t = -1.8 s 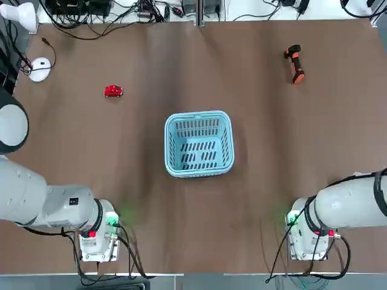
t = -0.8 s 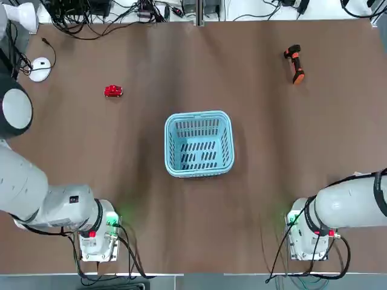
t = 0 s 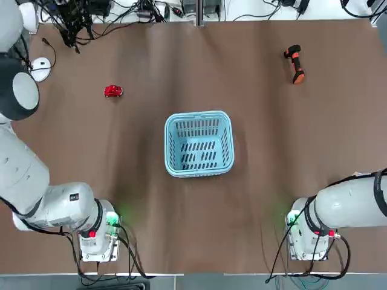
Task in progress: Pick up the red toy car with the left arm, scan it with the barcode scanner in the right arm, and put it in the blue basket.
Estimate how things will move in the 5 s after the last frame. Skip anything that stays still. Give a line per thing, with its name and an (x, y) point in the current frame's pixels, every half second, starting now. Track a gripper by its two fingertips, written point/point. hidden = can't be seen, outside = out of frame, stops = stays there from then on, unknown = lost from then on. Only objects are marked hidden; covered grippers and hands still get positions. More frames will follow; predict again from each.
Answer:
red toy car: (113, 91) (113, 91) (113, 91) (113, 91) (113, 91) (113, 91) (116, 90) (119, 81) (119, 70) (123, 61) (138, 45)
black and orange barcode scanner: (295, 63) (295, 63) (295, 63) (295, 63) (295, 63) (295, 63) (295, 63) (295, 63) (295, 64) (295, 65) (284, 65)
left gripper: (79, 53)/(92, 38) (91, 72)/(100, 57) (99, 87)/(106, 72) (104, 95)/(110, 81) (107, 98)/(112, 84) (109, 99)/(114, 86) (112, 94)/(115, 85) (115, 85)/(119, 76) (115, 75)/(119, 65) (120, 66)/(123, 56) (134, 53)/(137, 41)
right gripper: outside (342, 7)/(366, 7) (331, 17)/(353, 18) (312, 32)/(332, 32) (301, 42)/(319, 42) (293, 50)/(309, 50) (290, 55)/(305, 54) (288, 59)/(302, 58) (290, 61)/(299, 59) (291, 62)/(298, 61) (281, 63)/(288, 61)

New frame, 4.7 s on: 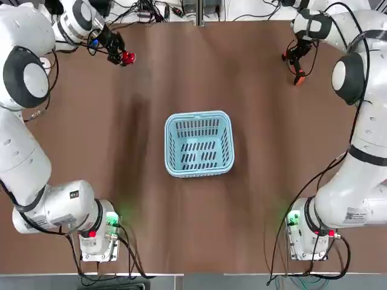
red toy car: (126, 57) (146, 37) (154, 36) (155, 38) (171, 43) stops
black and orange barcode scanner: (294, 65) (278, 65) (251, 49) (226, 28) (199, 38) (212, 39) (213, 47) (208, 48) (205, 48) (207, 46) (216, 38)
left gripper: (123, 63)/(126, 53) (142, 45)/(145, 33) (148, 43)/(152, 31) (151, 44)/(155, 33) (166, 49)/(169, 38) stops
right gripper: (291, 63)/(298, 61) (274, 63)/(282, 60) (247, 46)/(255, 44) (222, 27)/(231, 24) (195, 35)/(204, 32) (208, 36)/(218, 33) (209, 45)/(218, 42) (204, 45)/(213, 42) (201, 46)/(210, 43) (203, 44)/(212, 41) (212, 35)/(221, 32)

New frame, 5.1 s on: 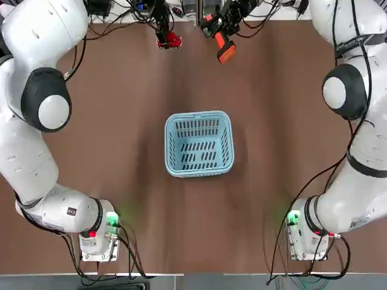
red toy car: (169, 41) (177, 46) (198, 67) (203, 91) (208, 115) (211, 130) (210, 133) (208, 137) stops
black and orange barcode scanner: (218, 37) (246, 32) (284, 30) (292, 36) (300, 43) (301, 50) (295, 55) (290, 60) (288, 62) stops
left gripper: (164, 47)/(167, 36) (172, 52)/(177, 41) (192, 72)/(200, 62) (197, 95)/(205, 86) (202, 118)/(211, 109) (205, 132)/(214, 124) (204, 135)/(213, 127) (202, 139)/(212, 132) stops
right gripper: (213, 34)/(223, 31) (242, 29)/(251, 27) (280, 25)/(288, 24) (288, 32)/(297, 31) (297, 39)/(305, 38) (298, 47)/(306, 46) (291, 52)/(299, 52) (287, 57)/(295, 56) (285, 59)/(293, 58) (284, 59)/(294, 57) (282, 56)/(296, 55)

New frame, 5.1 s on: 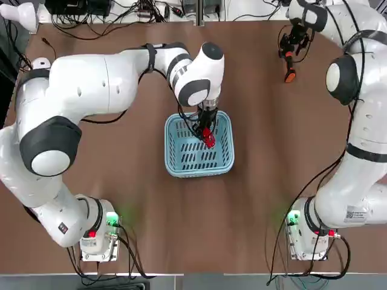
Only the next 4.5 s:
red toy car: (207, 138) (210, 146) (212, 154) (213, 159) stops
left gripper: (202, 139)/(212, 132) (198, 136)/(211, 128) (194, 134)/(210, 124) (176, 115)/(195, 105) (138, 73)/(158, 64) (100, 31)/(121, 23) outside outside outside outside
right gripper: (281, 55)/(297, 54) outside outside outside outside outside outside outside (333, 3)/(358, 5) (334, 2)/(359, 5)

